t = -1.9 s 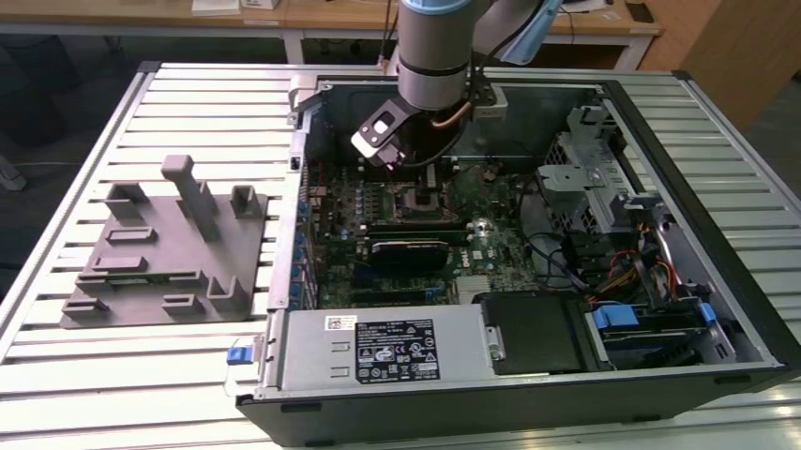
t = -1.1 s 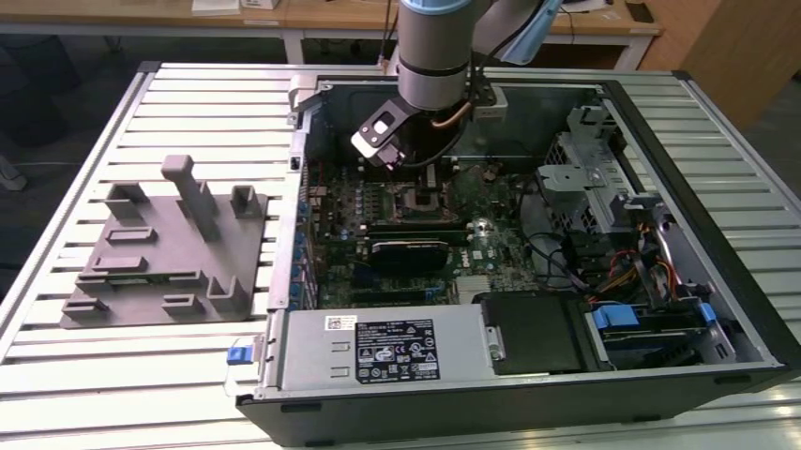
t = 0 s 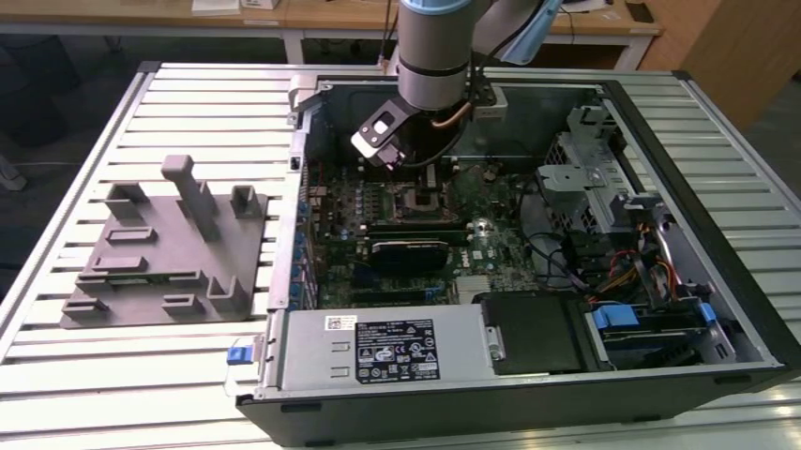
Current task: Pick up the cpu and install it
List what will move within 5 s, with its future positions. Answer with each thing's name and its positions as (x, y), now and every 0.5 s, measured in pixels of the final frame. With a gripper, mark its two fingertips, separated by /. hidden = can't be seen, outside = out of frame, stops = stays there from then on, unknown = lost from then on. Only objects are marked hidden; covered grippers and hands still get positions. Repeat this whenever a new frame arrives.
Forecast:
gripper: (422, 207)/(421, 206) (422, 205)/(422, 205) (422, 200)/(422, 200) (423, 193)/(423, 193) (424, 186)/(424, 186) (425, 182)/(425, 182) stops

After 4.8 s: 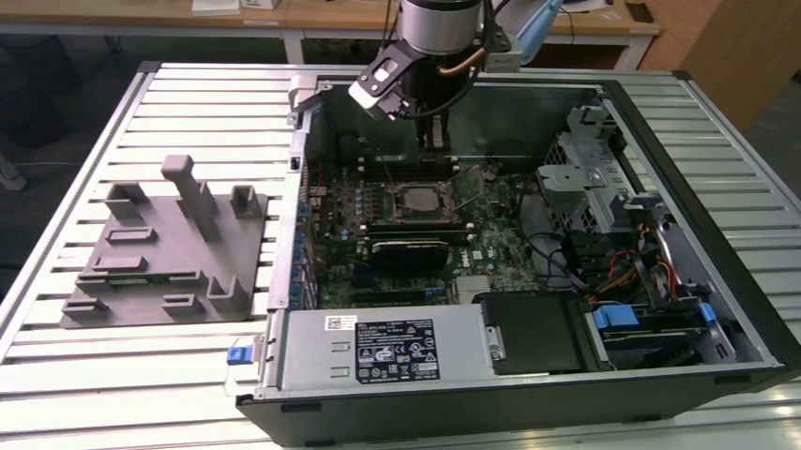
gripper: (426, 177)/(426, 176) (426, 176)/(426, 176) (430, 176)/(430, 176) (441, 176)/(441, 176) (455, 176)/(455, 175) (467, 175)/(467, 175) (479, 175)/(479, 175) (492, 175)/(491, 175) (496, 176)/(496, 176) (495, 181)/(495, 180) (494, 185)/(494, 185)

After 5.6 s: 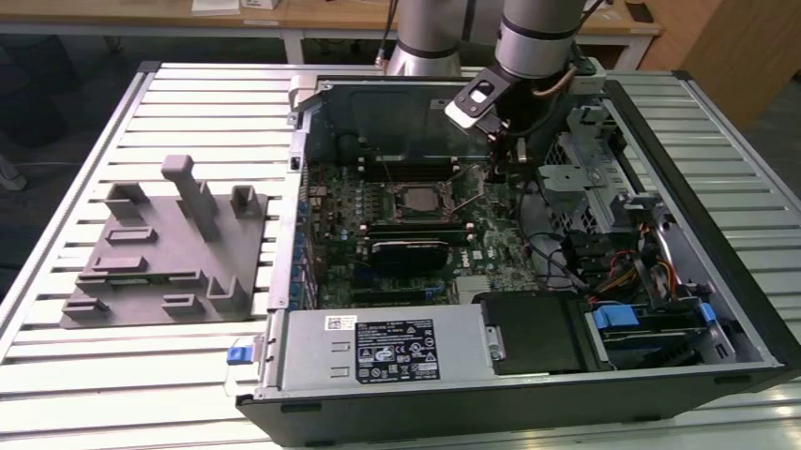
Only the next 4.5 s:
metal CPU socket retention frame: (467, 188) (466, 187) (466, 186) (462, 185) (456, 184) (448, 184) (440, 189) (431, 194) (423, 199) (423, 199)
gripper: (493, 187)/(493, 186) (492, 187)/(492, 187) (488, 187)/(488, 186) (484, 187)/(484, 186) (479, 186)/(479, 186) (471, 186)/(471, 186) (461, 186)/(461, 185) (450, 185)/(450, 185) (439, 185)/(439, 184) (433, 185)/(433, 184)

